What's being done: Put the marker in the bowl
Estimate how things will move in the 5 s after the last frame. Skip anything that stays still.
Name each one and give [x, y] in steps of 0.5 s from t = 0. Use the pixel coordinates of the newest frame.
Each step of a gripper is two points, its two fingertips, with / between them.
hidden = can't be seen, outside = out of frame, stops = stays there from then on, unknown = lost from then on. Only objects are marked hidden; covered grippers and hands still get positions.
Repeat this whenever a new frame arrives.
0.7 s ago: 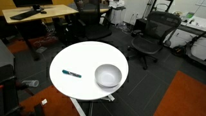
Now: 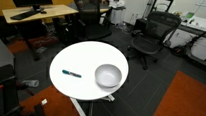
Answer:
gripper: outside [21, 8]/[17, 1] [24, 28]/[29, 19] [30, 45]/[40, 33] [40, 56]/[51, 44] [46, 66]/[58, 55] [53, 71]/[65, 62] [61, 72]/[71, 63] [66, 72]/[74, 63] [69, 75]/[77, 65] [69, 77]/[76, 68]

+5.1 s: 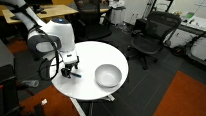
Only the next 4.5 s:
teal marker: [72, 74] [74, 72] [76, 69] [84, 57] [92, 54] [100, 58] [105, 66] [107, 77] stops
gripper: [70, 77]/[76, 69] [73, 76]/[75, 72] [76, 73]/[77, 71] [85, 60]/[86, 57] [95, 53]/[95, 51] [102, 60]/[102, 58] [107, 68]/[108, 66] [110, 72]/[111, 64] [109, 65]/[110, 53] [95, 58]/[97, 46]

